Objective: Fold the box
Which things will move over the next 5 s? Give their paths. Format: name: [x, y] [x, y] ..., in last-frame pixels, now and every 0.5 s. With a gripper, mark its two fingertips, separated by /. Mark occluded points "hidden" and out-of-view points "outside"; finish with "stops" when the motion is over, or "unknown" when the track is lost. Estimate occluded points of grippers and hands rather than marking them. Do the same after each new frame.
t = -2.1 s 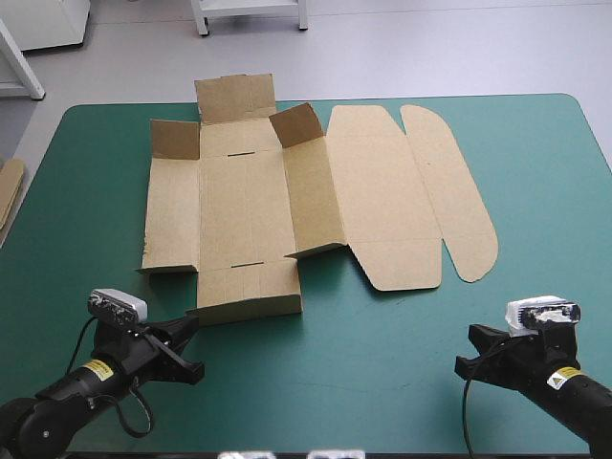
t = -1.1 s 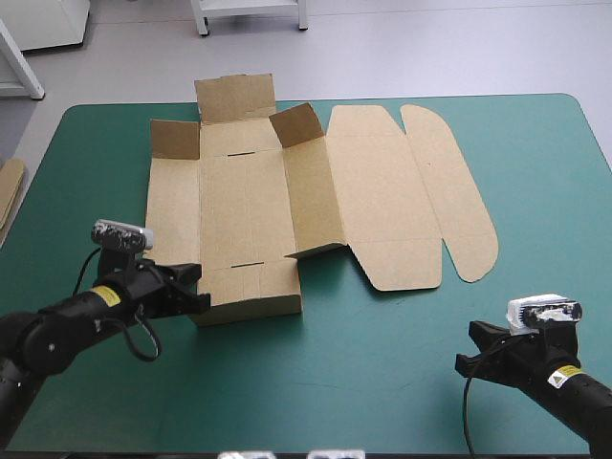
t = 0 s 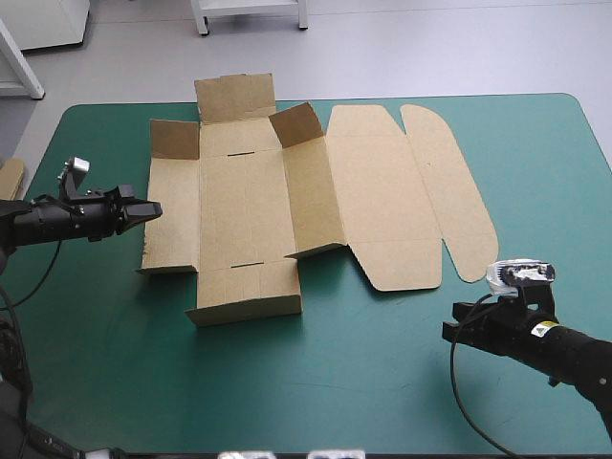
brown cardboard box: [314, 200] [314, 200] [314, 200] [314, 200] [314, 200] [315, 200] [315, 200] [319, 205] [337, 226] [306, 251] [311, 283]
left gripper: [156, 212]/[161, 208] [134, 222]/[150, 208] [141, 227]/[156, 214] [152, 232]/[166, 219] [168, 233]/[180, 221] [183, 227]/[193, 221] [181, 215]/[187, 211] [185, 217]/[190, 213] [201, 219]/[205, 217] [192, 200]/[196, 199] [223, 202]/[226, 204]

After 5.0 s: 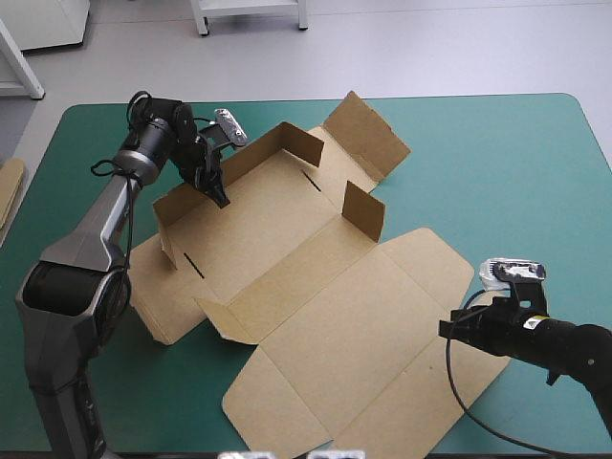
brown cardboard box: [312, 283] [281, 265] [314, 286] [311, 288] [308, 290] [306, 292] [301, 295] stops
left gripper: [223, 203]/[226, 205] [209, 174]/[212, 177] [244, 193]/[247, 197] [237, 171]/[247, 211] [230, 149]/[248, 224] [224, 128]/[249, 237] [223, 144]/[249, 254] [219, 143]/[253, 247] [224, 148]/[253, 254] [227, 155]/[253, 262] [228, 157]/[254, 265]
right gripper: [439, 327]/[451, 315] [439, 326]/[451, 315] [438, 328]/[451, 316] [438, 329]/[451, 316] [438, 330]/[450, 317] [438, 329]/[449, 316] [434, 285]/[446, 273] [426, 242]/[436, 235] [405, 179]/[415, 173] [369, 121]/[378, 121] [363, 113]/[372, 120]

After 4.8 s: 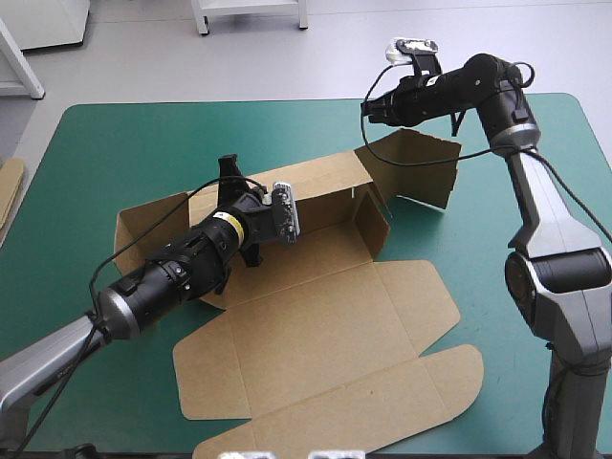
brown cardboard box: [301, 295] [302, 296] [303, 298] [299, 300] [297, 302] [296, 303] stops
right gripper: [361, 109]/[369, 115] [365, 121]/[378, 131] [369, 129]/[384, 142] [370, 153]/[389, 164] [375, 180]/[391, 186] [371, 208]/[376, 227] [370, 214]/[379, 242] [359, 225]/[378, 219] [347, 229]/[365, 231] [342, 218]/[350, 243] [346, 206]/[343, 234]

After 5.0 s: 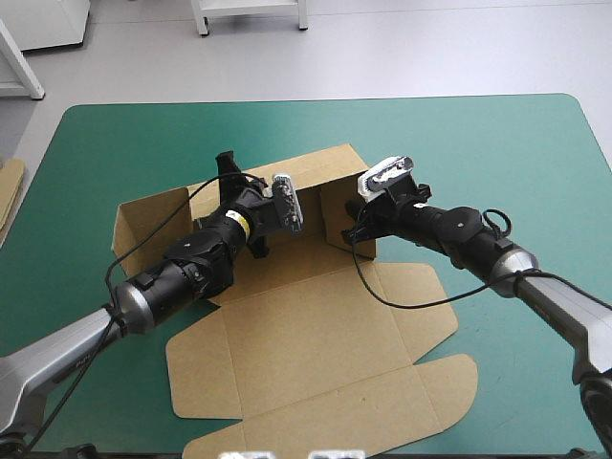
brown cardboard box: [292, 303] [291, 305] [289, 309] [294, 316] [298, 320] [297, 321] [296, 312] [324, 308] [336, 308] [348, 309] [348, 307]
left gripper: [225, 153]/[260, 255] [220, 154]/[258, 257] [209, 164]/[263, 263] [187, 168]/[261, 264] [199, 188]/[269, 293] [210, 201]/[282, 316] [183, 185]/[251, 272] [145, 172]/[150, 177] [143, 166]/[147, 171] [141, 161]/[144, 165] [141, 161]/[144, 165]
right gripper: [346, 206]/[342, 234] [354, 203]/[343, 231] [352, 205]/[340, 232] [347, 208]/[338, 236] [346, 208]/[337, 235] [347, 208]/[337, 234] [355, 207]/[349, 225] [380, 211]/[387, 211] [381, 203]/[389, 206] [381, 196]/[392, 202] [378, 196]/[392, 204]

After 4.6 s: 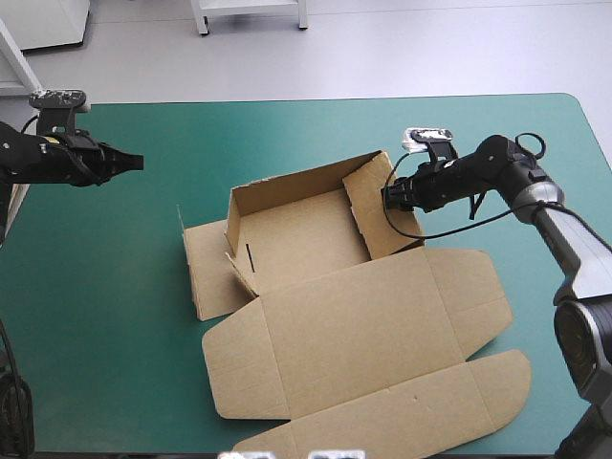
brown cardboard box: [350, 309] [348, 307] [346, 304] [345, 304] [346, 305] [358, 270] [356, 215] [340, 203] [325, 215] [329, 225] [337, 248]
left gripper: [141, 160]/[143, 164] [141, 161]/[144, 165] [141, 163]/[144, 167] [142, 165]/[145, 169] [142, 167]/[145, 171] [146, 167]/[149, 170] [151, 163]/[154, 163] [156, 156]/[160, 152] [168, 148]/[171, 145] [207, 142]/[210, 139] [225, 142]/[226, 138]
right gripper: [382, 194]/[392, 201] [377, 196]/[392, 205] [373, 198]/[393, 210] [366, 204]/[389, 215] [365, 206]/[395, 216] [396, 168]/[422, 178] [441, 120]/[455, 130] [446, 108]/[452, 118] [426, 114]/[429, 125] [410, 124]/[414, 138] [392, 140]/[403, 156]

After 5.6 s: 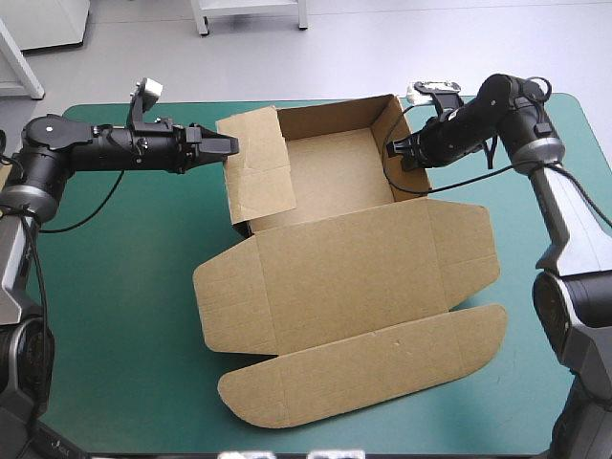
brown cardboard box: [348, 258] [345, 265] [342, 263] [336, 249] [335, 218] [325, 195] [324, 205] [339, 230] [341, 241] [348, 249] [354, 253]
left gripper: [230, 153]/[238, 144] [240, 174]/[257, 164] [237, 156]/[250, 149] [174, 110]/[182, 107] [108, 110]/[112, 108] [121, 131]/[124, 128] [183, 135]/[186, 131] [230, 133]/[231, 129] [236, 137]/[239, 131] [241, 150]/[252, 136] [243, 164]/[259, 148]
right gripper: [387, 148]/[403, 164] [377, 155]/[395, 169] [379, 153]/[397, 167] [387, 144]/[405, 159] [416, 121]/[424, 136] [428, 108]/[434, 111] [416, 114]/[426, 114] [405, 123]/[413, 135] [391, 134]/[404, 147] [386, 140]/[403, 153] [382, 143]/[403, 156]

